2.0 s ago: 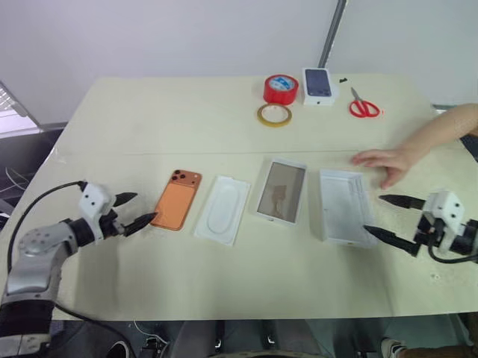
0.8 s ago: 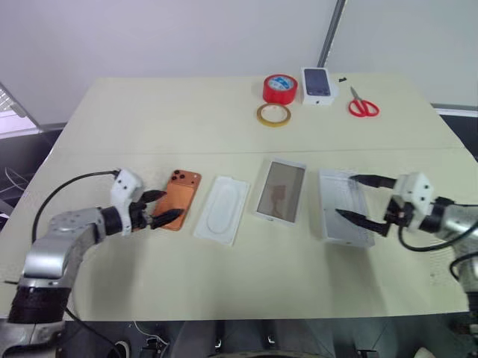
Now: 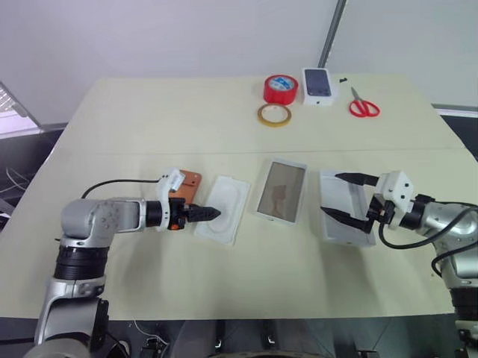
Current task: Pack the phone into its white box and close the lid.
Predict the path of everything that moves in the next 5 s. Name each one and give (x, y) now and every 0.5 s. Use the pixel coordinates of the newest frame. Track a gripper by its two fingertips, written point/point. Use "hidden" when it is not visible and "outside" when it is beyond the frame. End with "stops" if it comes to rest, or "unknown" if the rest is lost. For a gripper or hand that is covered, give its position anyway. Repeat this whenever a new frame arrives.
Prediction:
white insert tray: (223, 210) (234, 211) (223, 191) (226, 184) (244, 181) (253, 185) (254, 190) (252, 196) (251, 201) stops
white box base with brown interior: (281, 192) (281, 192) (281, 192) (274, 192) (256, 198) (258, 198) (257, 196) (254, 200) (251, 203) stops
left gripper: (218, 211)/(221, 213) (221, 217)/(222, 219) (210, 200)/(211, 201) (213, 194)/(214, 195) (231, 191)/(232, 192) (242, 194)/(242, 196) (239, 193)/(239, 196) (204, 185)/(214, 190) (169, 176)/(188, 184) (133, 180)/(154, 183) (152, 186)/(160, 184)
right gripper: (335, 175)/(320, 207) (326, 177)/(313, 210) (284, 190)/(272, 223) (264, 218)/(262, 222) (257, 218)/(256, 235) (295, 198)/(290, 228) (286, 178)/(277, 204) (266, 187)/(260, 203) (246, 197)/(243, 203) (232, 188)/(231, 190) (238, 193)/(238, 195)

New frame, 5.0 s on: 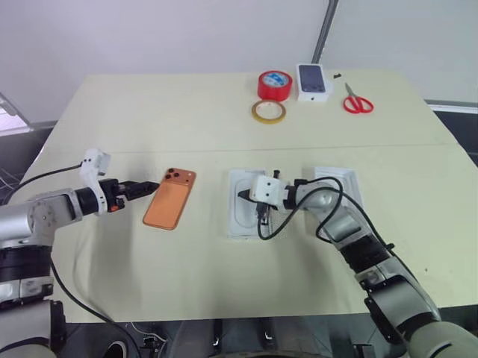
orange phone: (171, 198) (171, 198) (171, 198) (171, 198) (175, 198) (174, 197) (174, 198) (179, 193) (181, 186) (183, 181) (211, 157)
white insert tray: (249, 203) (249, 203) (246, 203) (246, 203) (248, 204) (248, 204) (246, 204) (248, 203) (249, 202) (249, 201) (231, 188)
white box base with brown interior: (249, 204) (249, 204) (246, 204) (246, 204) (248, 206) (248, 206) (246, 206) (248, 204) (249, 204) (249, 203) (231, 189)
left gripper: (152, 186)/(160, 184) (153, 184)/(160, 181) (152, 187)/(158, 183) (158, 196)/(166, 194) (170, 198)/(179, 196) (176, 199)/(183, 197) (176, 204)/(179, 203) (182, 199)/(184, 197) (185, 192)/(187, 191) (186, 187)/(188, 186) (214, 164)/(217, 163)
right gripper: (238, 193)/(238, 195) (240, 196)/(239, 198) (204, 169)/(203, 172) (187, 195)/(187, 198) (190, 196)/(189, 199) (189, 196)/(188, 199) (195, 199)/(195, 205) (224, 212)/(225, 232) (242, 220)/(243, 245) (244, 232)/(244, 238) (227, 217)/(227, 220)

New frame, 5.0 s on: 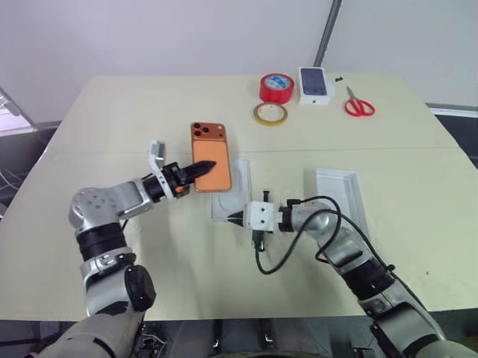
orange phone: (211, 157) (217, 168) (223, 177) (230, 186) stops
left gripper: (214, 164)/(217, 163) (214, 172)/(218, 169) (212, 176)/(218, 173) (211, 181)/(219, 177) (193, 185)/(196, 185) (191, 183)/(193, 184) (192, 185)/(193, 186) (194, 184)/(196, 185) (197, 184)/(199, 185) (199, 185)/(201, 186) (207, 192)/(207, 194)
right gripper: (227, 217)/(227, 220) (239, 207)/(237, 221) (253, 201)/(248, 218) (266, 194)/(259, 216) (242, 190)/(240, 198) (214, 188)/(213, 191) (217, 187)/(217, 189) (223, 184)/(222, 186) (231, 168)/(230, 170) (228, 175)/(228, 178) (257, 180)/(256, 183)

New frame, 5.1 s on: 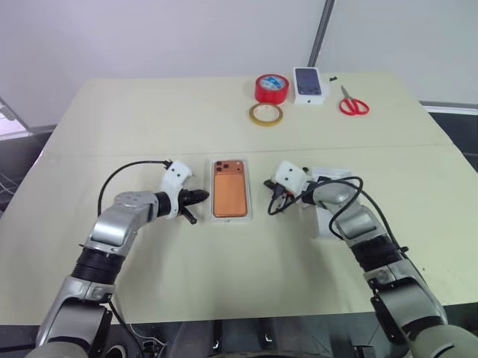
orange phone: (230, 189) (265, 203) (296, 210) (302, 212) (301, 211) (299, 210) (297, 209) (296, 209) (293, 208) (291, 207) (288, 207)
white insert tray: (231, 189) (265, 203) (296, 210) (302, 212) (301, 211) (299, 210) (297, 209) (296, 209) (293, 208) (291, 207) (288, 207)
white box base with brown interior: (231, 190) (265, 204) (297, 212) (303, 213) (302, 212) (300, 211) (297, 211) (297, 210) (293, 209) (291, 209) (289, 208)
white box lid with orange phone picture: (338, 204) (354, 213) (363, 214) (370, 214) (375, 213) (373, 212) (370, 210) (369, 209) (360, 204) (324, 167) (276, 154)
left gripper: (208, 193)/(209, 195) (243, 204)/(243, 206) (274, 212)/(275, 213) (264, 207)/(266, 208) (234, 193)/(241, 208) (222, 191)/(232, 219) (221, 195)/(228, 229) (222, 200)/(229, 236) (222, 198)/(231, 233) (224, 189)/(235, 222) (223, 175)/(237, 204)
right gripper: (264, 181)/(264, 183) (286, 209)/(285, 211) (318, 215)/(317, 217) (329, 220)/(328, 222) (347, 206)/(332, 219) (354, 193)/(331, 217) (351, 189)/(331, 219) (347, 202)/(337, 221) (342, 212)/(340, 216) (312, 175)/(310, 178) (270, 162)/(268, 164)

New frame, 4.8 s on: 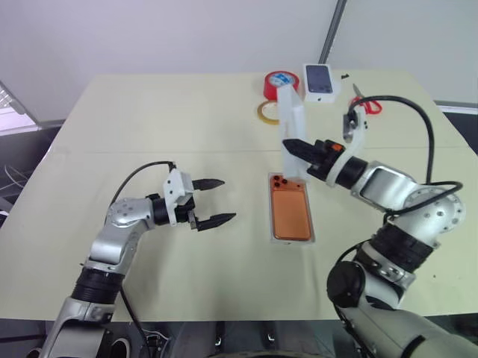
white box lid with orange phone picture: (294, 133) (249, 185) (252, 192) (269, 194) (282, 199) (286, 201) (289, 202) (300, 206) stops
left gripper: (225, 182)/(237, 214) (220, 163)/(238, 190) (235, 196)/(239, 201) (258, 198)/(259, 199) (283, 201)/(284, 203) (265, 187)/(266, 188) (264, 191)/(264, 192) (273, 194)/(273, 195) (274, 198)/(275, 200) (275, 207)/(276, 209) (274, 213)/(275, 214)
right gripper: (285, 140)/(282, 142) (248, 195)/(246, 197) (249, 194)/(248, 196) (271, 189)/(269, 189) (320, 180)/(318, 179) (317, 178)/(316, 179) (311, 180)/(311, 182) (317, 185)/(316, 187) (317, 188)/(316, 190) (311, 195)/(310, 198) (311, 198)/(311, 201)

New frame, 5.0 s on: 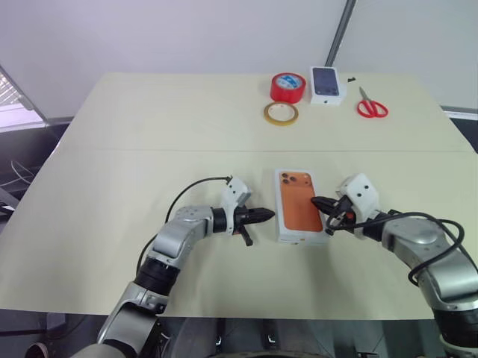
white box lid with orange phone picture: (301, 206) (300, 206) (300, 207) (297, 210) (314, 198) (315, 193) (310, 192) (294, 187) (271, 198) (267, 202) (272, 198)
left gripper: (274, 213)/(275, 214) (273, 195)/(274, 196) (273, 198)/(274, 200) (270, 207)/(271, 209) (286, 170)/(288, 172) (282, 178)/(283, 180) (283, 194)/(284, 195) (292, 212)/(293, 213) (267, 220)/(267, 221) (239, 219)/(239, 221) (245, 204)/(246, 205)
right gripper: (311, 198)/(311, 201) (324, 193)/(323, 195) (320, 196)/(320, 198) (318, 206)/(317, 208) (324, 193)/(323, 195) (323, 192)/(322, 194) (320, 190)/(319, 192) (308, 176)/(307, 178) (299, 181)/(298, 183) (295, 183)/(295, 185) (291, 183)/(291, 186)

